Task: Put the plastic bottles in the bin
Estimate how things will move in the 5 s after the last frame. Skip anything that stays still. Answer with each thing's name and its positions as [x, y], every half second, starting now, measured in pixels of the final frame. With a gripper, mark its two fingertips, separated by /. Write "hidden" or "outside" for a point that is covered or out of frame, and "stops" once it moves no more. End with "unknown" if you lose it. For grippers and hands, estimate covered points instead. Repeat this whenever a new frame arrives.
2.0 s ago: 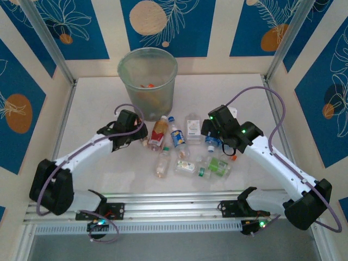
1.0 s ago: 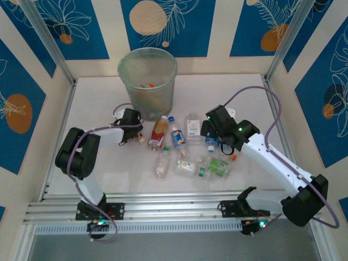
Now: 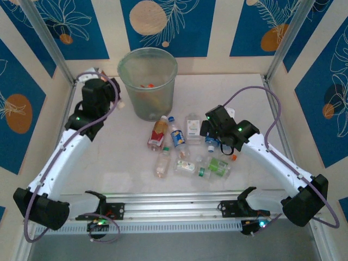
brown-label bottle with cream cap: [110, 89] [128, 46] [147, 50] [151, 60] [153, 66] [152, 74] [149, 82] [149, 85] stops
left gripper: [107, 92]/[119, 86] [123, 51]/[135, 46] [142, 52]/[154, 48] [146, 61]/[158, 58] [148, 68]/[161, 64] [149, 72]/[164, 70] [148, 66]/[165, 67] [144, 65]/[160, 69] [136, 84]/[150, 92] [140, 119]/[153, 128] [152, 147]/[166, 158]

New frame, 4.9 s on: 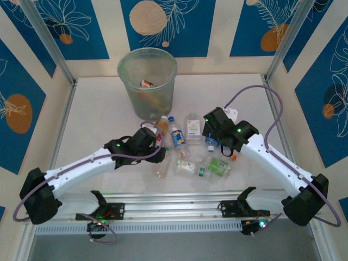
brown-label bottle with cream cap: [149, 85] [149, 85] [149, 85] [149, 85] [149, 85] [149, 85] [149, 85] hidden hidden [149, 89] [148, 95]
clear bottle with green neck band: [163, 162] [163, 162] [161, 161] [160, 161] [160, 157] [166, 139] [166, 107] [161, 74] [158, 73] [154, 72] [151, 78]
left gripper: [151, 146]/[165, 156] [156, 154]/[169, 164] [156, 156]/[169, 166] [156, 158]/[168, 167] [156, 156]/[167, 164] [161, 141]/[172, 150] [160, 113]/[172, 120] [155, 81]/[168, 87] [152, 76]/[166, 82] [150, 71]/[165, 77] [150, 67]/[167, 74]

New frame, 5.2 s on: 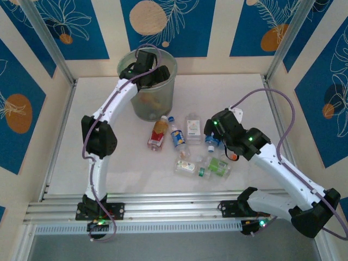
clear bottle with orange label and cap: [238, 144] [238, 144] [238, 144] [238, 144] [238, 144] [239, 144] [241, 139] [242, 125] [232, 111] [215, 105] [211, 104]
left gripper: [151, 66]/[169, 74] [149, 66]/[166, 75] [144, 54]/[159, 61] [139, 66]/[154, 73] [134, 76]/[149, 83] [135, 76]/[150, 83] [138, 77]/[151, 85] [149, 83]/[162, 92] [174, 99]/[185, 110] [195, 115]/[203, 128] [195, 113]/[204, 126]
right gripper: [205, 130]/[220, 125] [204, 130]/[219, 125] [212, 130]/[227, 132] [223, 131]/[239, 140] [231, 133]/[249, 147] [231, 135]/[247, 149] [235, 131]/[248, 143] [236, 119]/[248, 129] [226, 105]/[237, 114] [211, 99]/[221, 109] [206, 98]/[217, 108]

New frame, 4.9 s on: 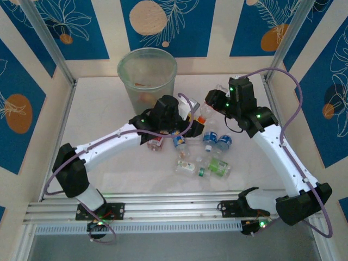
clear bottle with orange label and cap: [212, 104] [210, 103] [209, 102] [207, 101] [197, 90] [175, 72] [155, 61] [147, 59] [149, 78] [148, 83] [147, 83]
left gripper: [195, 114]/[204, 126] [195, 111]/[204, 125] [195, 111]/[204, 123] [195, 112]/[202, 120] [184, 104]/[192, 111] [163, 90]/[173, 95] [143, 78]/[154, 83] [136, 74]/[147, 79] [135, 71]/[145, 79] [136, 66]/[147, 77] [134, 68]/[143, 80]
right gripper: [207, 98]/[217, 108] [206, 98]/[216, 108] [204, 98]/[215, 107] [202, 96]/[215, 106] [205, 92]/[221, 102] [213, 92]/[229, 103] [214, 99]/[229, 109] [215, 103]/[230, 114] [216, 104]/[230, 115] [219, 114]/[233, 124] [223, 131]/[238, 142]

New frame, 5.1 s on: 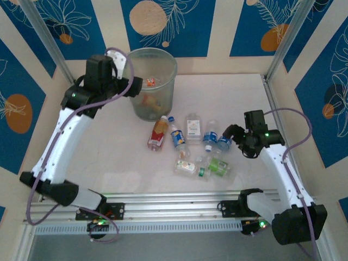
blue-label water bottle: [223, 146] [223, 146] [223, 146] [223, 146] [226, 145] [228, 141] [226, 127] [215, 116] [206, 115] [198, 113] [187, 103]
left gripper: [133, 69]/[142, 82] [153, 105]/[161, 118] [158, 115]/[167, 128] [158, 114]/[167, 126] [159, 113]/[167, 125] [161, 108]/[169, 122] [170, 93]/[178, 107] [182, 82]/[190, 95] [184, 85]/[192, 96] [186, 88]/[195, 97] [180, 82]/[190, 90]
right gripper: [223, 134]/[239, 146] [221, 145]/[239, 159] [218, 141]/[236, 156] [217, 141]/[234, 154] [219, 139]/[233, 151] [221, 136]/[234, 145] [218, 125]/[232, 128] [206, 119]/[221, 117] [198, 118]/[213, 115] [190, 117]/[205, 114] [185, 115]/[207, 104]

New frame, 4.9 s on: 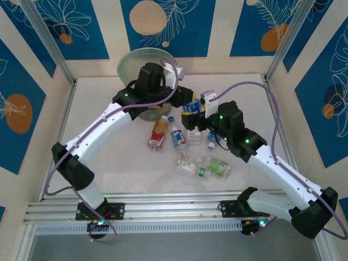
blue-label water bottle: [192, 111] [167, 74] [147, 51] [148, 57] [150, 65] [151, 73] [148, 75] [146, 79] [144, 83] stops
left gripper: [185, 89]/[195, 97] [159, 57]/[169, 64] [139, 41]/[151, 44] [142, 51]/[155, 52] [145, 60]/[157, 61] [144, 67]/[157, 67] [139, 66]/[152, 66] [132, 63]/[146, 64] [125, 58]/[140, 62] [127, 73]/[141, 79] [130, 84]/[143, 90]
right gripper: [183, 116]/[203, 104] [194, 113]/[218, 104] [202, 116]/[227, 110] [206, 118]/[231, 115] [209, 121]/[235, 118] [210, 122]/[235, 119] [210, 124]/[232, 122] [211, 126]/[231, 127] [213, 129]/[230, 134] [210, 132]/[229, 140] [206, 133]/[227, 142]

